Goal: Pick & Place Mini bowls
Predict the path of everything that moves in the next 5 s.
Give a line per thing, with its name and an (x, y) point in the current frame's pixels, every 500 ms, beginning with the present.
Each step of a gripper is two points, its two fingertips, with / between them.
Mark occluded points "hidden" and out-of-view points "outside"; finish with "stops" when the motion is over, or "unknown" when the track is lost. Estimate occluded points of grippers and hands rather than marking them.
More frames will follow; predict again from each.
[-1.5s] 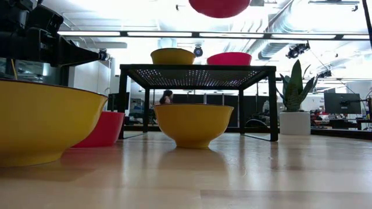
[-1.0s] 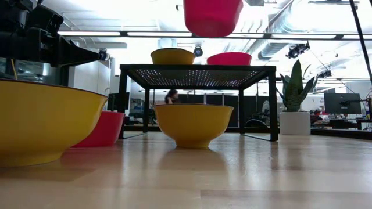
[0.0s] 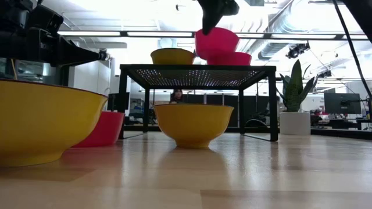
pink plastic bowl: (217, 44) (224, 46) (230, 48) (232, 49) (230, 51) (228, 52) (229, 53) stops
robot's right gripper: (208, 35)/(208, 35) (209, 34)/(209, 34) (236, 42)/(236, 42) (233, 43)/(233, 43) (231, 44)/(231, 44) (231, 44)/(231, 44) (229, 46)/(229, 46) (228, 48)/(228, 48) (226, 47)/(226, 48) (225, 38)/(226, 41) (237, 19)/(239, 20)

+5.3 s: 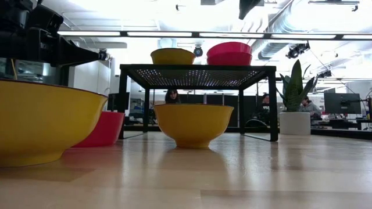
robot's right gripper: (242, 19)/(242, 19) (238, 31)/(238, 31) (236, 41)/(236, 41) (236, 50)/(236, 50) (230, 32)/(230, 32) (227, 30)/(227, 30) (224, 37)/(224, 37) (232, 78)/(231, 79) (220, 99)/(209, 100) (218, 109)/(210, 108) (221, 113)/(216, 112)

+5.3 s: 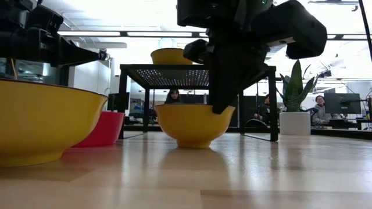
small yellow bowl: (195, 124) (194, 116) (189, 99) (168, 49) (156, 9) (165, 8) (172, 24) (173, 44) (172, 55) stops
robot's right gripper: (215, 114)/(214, 114) (210, 98)/(210, 98) (204, 78)/(204, 78) (186, 30)/(186, 30) outside outside (179, 10)/(179, 10) (180, 34)/(180, 34) (178, 46)/(178, 46) (177, 47)/(177, 47) (178, 43)/(177, 42)

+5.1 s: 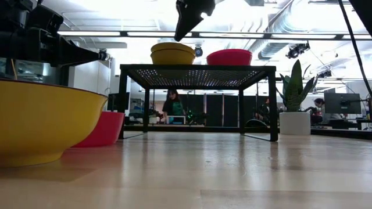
robot's right gripper: (177, 40)/(177, 39) (160, 22)/(162, 23) outside/(153, 1) outside outside outside (243, 13)/(241, 18) (294, 34)/(291, 39) (296, 28)/(293, 33) (297, 32)/(293, 36) (299, 33)/(294, 37)

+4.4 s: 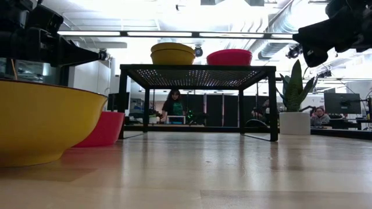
robot's left gripper: (99, 58)/(97, 57) (99, 58)/(97, 57) (99, 58)/(97, 57) (99, 58)/(97, 57) (99, 58)/(97, 57) (99, 58)/(97, 57) (99, 57)/(97, 56) (93, 47)/(87, 44) (77, 69)/(73, 62) (72, 83)/(70, 76) (67, 104)/(69, 99)
robot's right gripper: (298, 31)/(293, 36) (299, 33)/(294, 37) (297, 42)/(293, 46) (298, 61)/(294, 64) stops

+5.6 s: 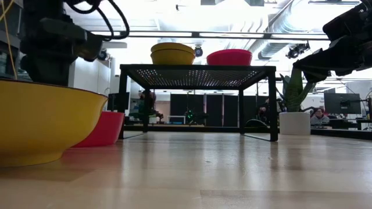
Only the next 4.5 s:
pink plastic bowl: (91, 128) (87, 128) (87, 128) (87, 128) (87, 128) (86, 128) (81, 128) (73, 119) (74, 71) (116, 9)
robot's left gripper: (55, 103)/(58, 101) (58, 115)/(62, 113) (58, 100)/(61, 99) (56, 102)/(59, 101) (59, 109)/(62, 109) (62, 116)/(65, 117) (62, 116)/(62, 116) (62, 106)/(62, 106) (69, 56)/(69, 56) (110, 11)/(110, 11)

